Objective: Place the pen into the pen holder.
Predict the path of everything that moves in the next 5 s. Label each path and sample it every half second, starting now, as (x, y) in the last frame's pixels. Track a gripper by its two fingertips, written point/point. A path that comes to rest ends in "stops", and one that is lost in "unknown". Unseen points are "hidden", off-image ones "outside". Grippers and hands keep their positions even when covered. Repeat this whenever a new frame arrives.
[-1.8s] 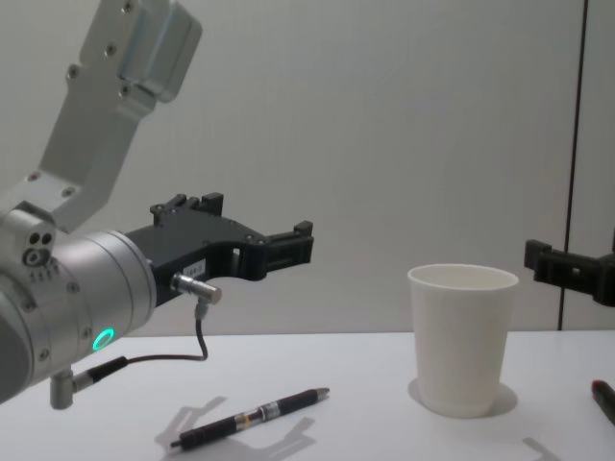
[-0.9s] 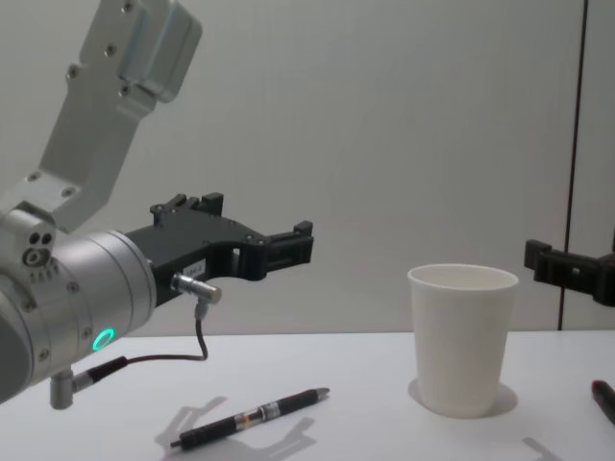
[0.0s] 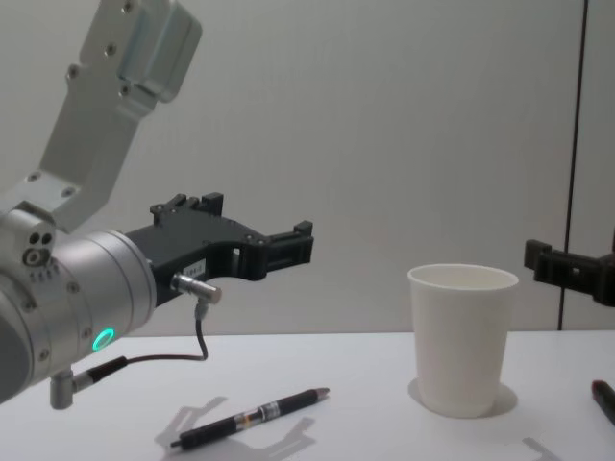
right gripper: (532, 253)/(613, 239) (534, 251)/(613, 238) (556, 254)/(613, 241) (597, 254)/(613, 243) outside outside (611, 363)/(613, 342) (601, 385)/(613, 361) (586, 413)/(613, 385) (579, 422)/(613, 394) (581, 423)/(613, 395)

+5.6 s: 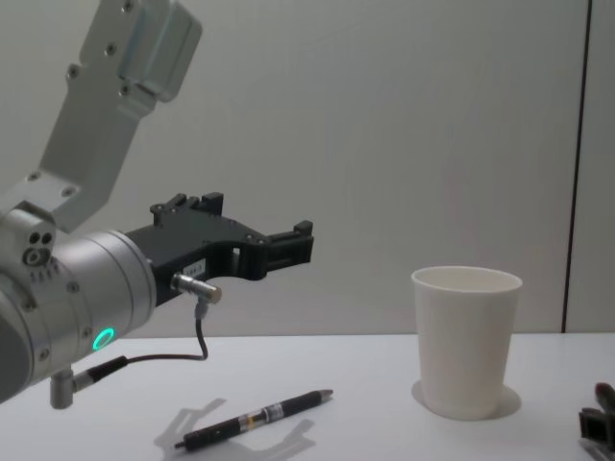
black marker with red ends: (610, 405) (610, 405) (608, 406) (607, 406) (605, 347) (601, 289) (573, 207) (521, 158) (481, 169) (442, 179) (422, 193)
right gripper: (587, 423)/(613, 397) (594, 422)/(613, 401) (613, 423)/(613, 411) (613, 423)/(613, 411) (602, 358)/(613, 349) (587, 285)/(613, 275) (549, 191)/(575, 181) (497, 140)/(522, 131) (459, 152)/(482, 143) (421, 164)/(442, 155) (402, 178)/(422, 168)

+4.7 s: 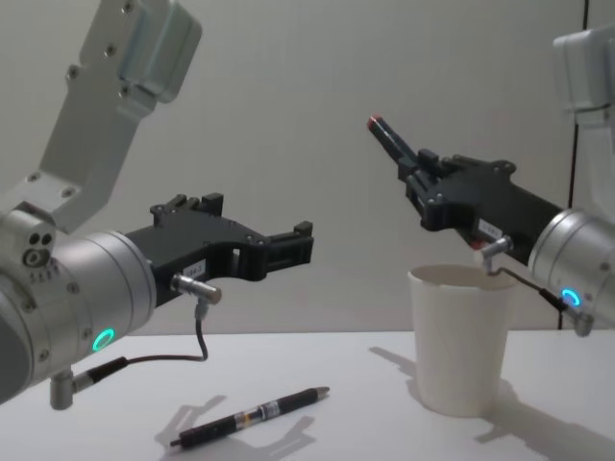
black marker with red ends: (426, 183) (423, 222) (425, 295) (439, 305) stops
white paper cup: (461, 339) (457, 337) (448, 331) stops
right gripper: (406, 169)/(426, 159) (399, 181)/(422, 171) (393, 189)/(422, 177) (378, 197)/(435, 172) (391, 191)/(461, 164) (449, 168)/(525, 148) (471, 179)/(550, 161) (503, 210)/(586, 195) (526, 243)/(611, 230) (532, 252)/(613, 239) (532, 253)/(613, 239)

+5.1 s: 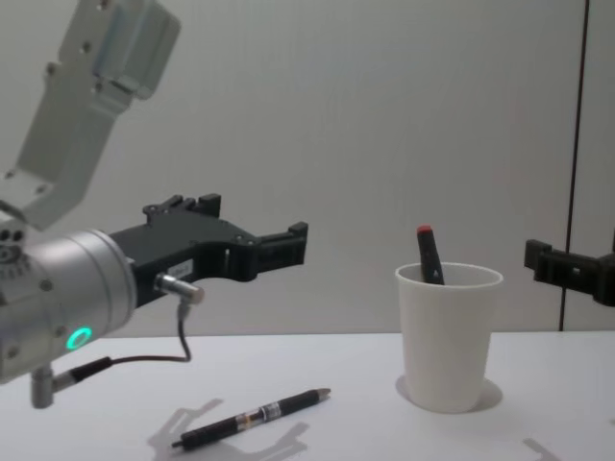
left gripper: (212, 204)/(300, 232) (193, 219)/(273, 250) (195, 251)/(266, 287) (210, 300)/(275, 338) (213, 342)/(278, 378) (211, 374)/(274, 407) (209, 384)/(272, 419) (207, 391)/(270, 427) (208, 395)/(272, 432) (212, 399)/(271, 434) (223, 407)/(259, 428)

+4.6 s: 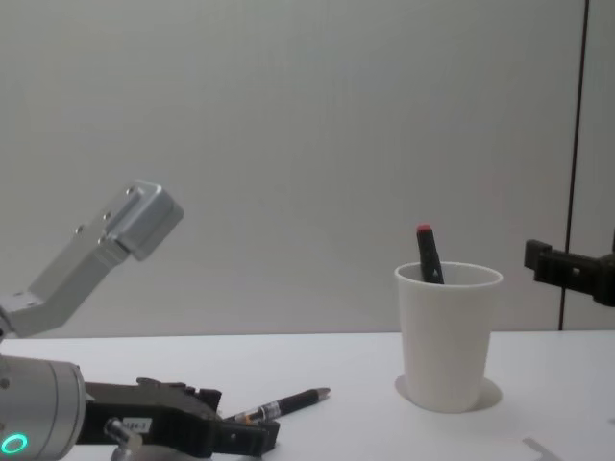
black ballpoint pen: (251, 419) (251, 419) (250, 417) (246, 397) (236, 309) (235, 230) (244, 161) (314, 137) (379, 118) (416, 131) (429, 152)
left gripper: (213, 400)/(271, 434) (226, 408)/(256, 427) (232, 409)/(249, 419) (232, 387)/(247, 394) (225, 300)/(240, 307) (218, 222)/(234, 228) (222, 154)/(240, 159) (291, 131)/(309, 136) (354, 113)/(373, 116) (391, 126)/(411, 129) (405, 146)/(425, 151)

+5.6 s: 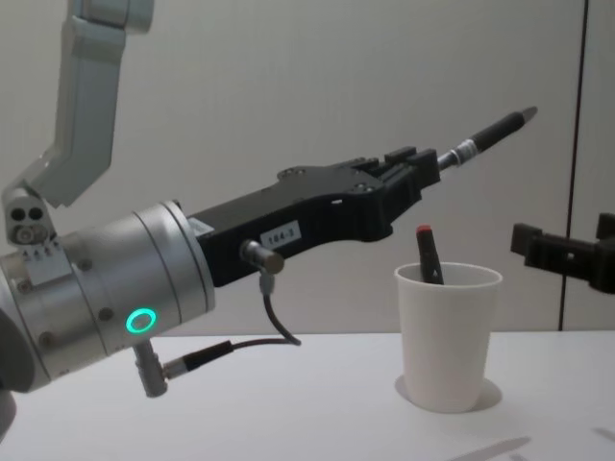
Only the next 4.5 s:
black ballpoint pen: (432, 168) (433, 170) (433, 170) (433, 170) (433, 170) (433, 170) (433, 170) (433, 170) (435, 170) (448, 192)
right gripper: (520, 238)/(604, 226) (522, 208)/(603, 216) (552, 179)/(611, 223) (538, 149)/(583, 213) (517, 117)/(551, 200) (485, 101)/(520, 186) (457, 102)/(494, 187) (438, 107)/(474, 183) (435, 121)/(461, 171) (441, 136)/(452, 160)

